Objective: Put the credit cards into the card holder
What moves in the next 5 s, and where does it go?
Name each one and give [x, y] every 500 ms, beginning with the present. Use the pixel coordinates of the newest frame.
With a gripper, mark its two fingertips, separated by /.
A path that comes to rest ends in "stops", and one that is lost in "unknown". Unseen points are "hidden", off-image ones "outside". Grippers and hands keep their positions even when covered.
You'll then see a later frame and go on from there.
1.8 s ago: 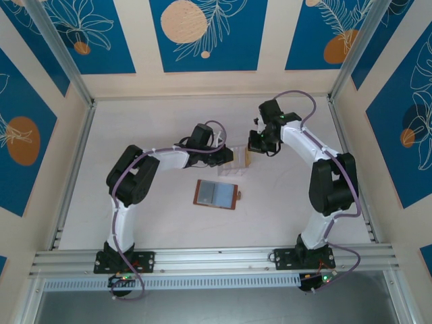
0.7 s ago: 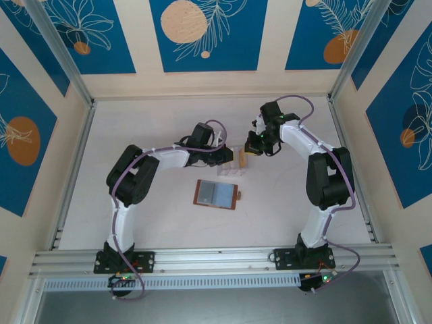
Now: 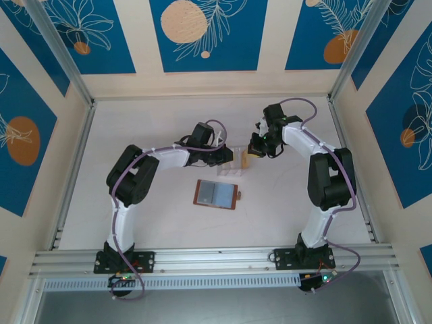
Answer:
black credit card: hidden hidden hidden hidden hidden hidden hidden [250, 159] [248, 158] [237, 164] [226, 174]
robot's left gripper: [233, 159]/[234, 159] [233, 159]/[234, 159] [243, 152]/[244, 152] [247, 161]/[248, 160] [247, 163]/[248, 163] [247, 163]/[248, 163] [247, 163]/[248, 163] [246, 163]/[247, 162] [242, 161]/[243, 160] [234, 155]/[237, 153] [200, 178]/[207, 178]
robot's right gripper: [249, 154]/[250, 154] [249, 156]/[249, 156] [249, 156]/[249, 156] [249, 156]/[250, 156] [250, 155]/[250, 155] [249, 155]/[251, 156] [250, 155]/[250, 155] [252, 153]/[252, 153] [253, 150]/[253, 150] [250, 149]/[251, 149] [229, 173]/[229, 173]

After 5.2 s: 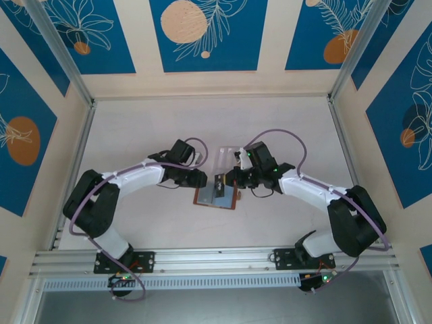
black credit card: [219, 186] [218, 184] [218, 185] [217, 188] [217, 191] [217, 193] stops
robot's right gripper: [225, 181]/[225, 181] [223, 180]/[223, 180] [224, 181]/[224, 181] [226, 185]/[226, 185] [224, 188]/[224, 188] [224, 192]/[224, 193] [225, 196]/[226, 196] [223, 190]/[223, 190] [219, 192]/[219, 192] [225, 191]/[225, 191] [222, 192]/[225, 193]

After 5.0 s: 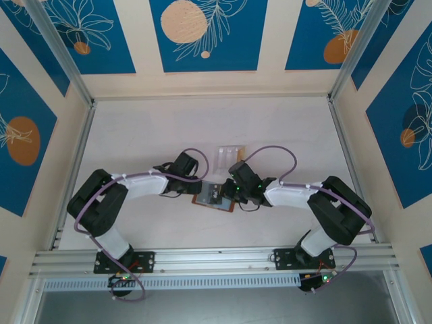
robot's right gripper: [222, 192]/[225, 193] [219, 192]/[225, 194] [216, 195]/[222, 196] [217, 195]/[217, 195] [220, 196]/[221, 196] [222, 194]/[223, 194] [217, 194]/[217, 194] [210, 193]/[214, 195] [216, 188]/[224, 188] [224, 195]/[229, 194] [224, 192]/[225, 192]

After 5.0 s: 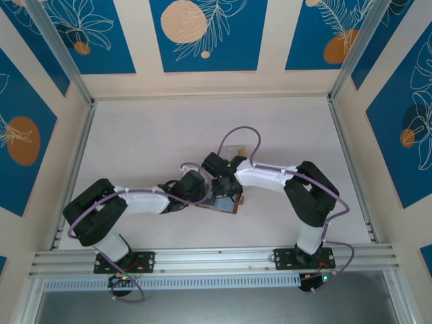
robot's left gripper: [196, 192]/[201, 192] [199, 197]/[204, 197] [197, 201]/[205, 201] [192, 207]/[203, 206] [184, 214]/[195, 214] [185, 214]/[197, 214] [185, 214]/[196, 215] [185, 214]/[196, 215] [194, 208]/[205, 209] [202, 205]/[211, 206] [202, 206]/[210, 207]
robot's right gripper: [224, 192]/[225, 192] [210, 189]/[218, 188] [202, 192]/[211, 192] [199, 176]/[207, 177] [226, 182]/[231, 182] [231, 187]/[241, 187] [231, 188]/[238, 188] [230, 197]/[236, 197] [231, 192]/[240, 191] [230, 193]/[238, 192] [232, 193]/[233, 193]

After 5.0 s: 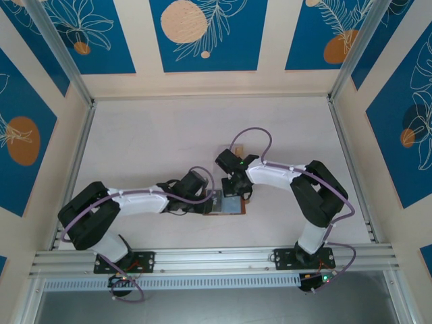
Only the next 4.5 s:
gold credit card: [239, 156] [239, 156] [239, 156] [239, 156] [239, 156] [239, 156] [238, 156] [238, 155] [237, 151] [230, 177]
robot's left gripper: [202, 206]/[210, 207] [202, 206]/[210, 207] [202, 207]/[210, 207] [195, 209]/[205, 209] [191, 206]/[205, 207] [203, 195]/[217, 197] [200, 200]/[210, 202] stops
robot's right gripper: [232, 193]/[233, 193] [226, 188]/[226, 188] [212, 193]/[216, 193] [202, 191]/[209, 192] [202, 184]/[210, 185] [238, 166]/[249, 169] [239, 151]/[247, 152] [240, 152]/[240, 152] [239, 149]/[239, 149] [233, 171]/[233, 171]

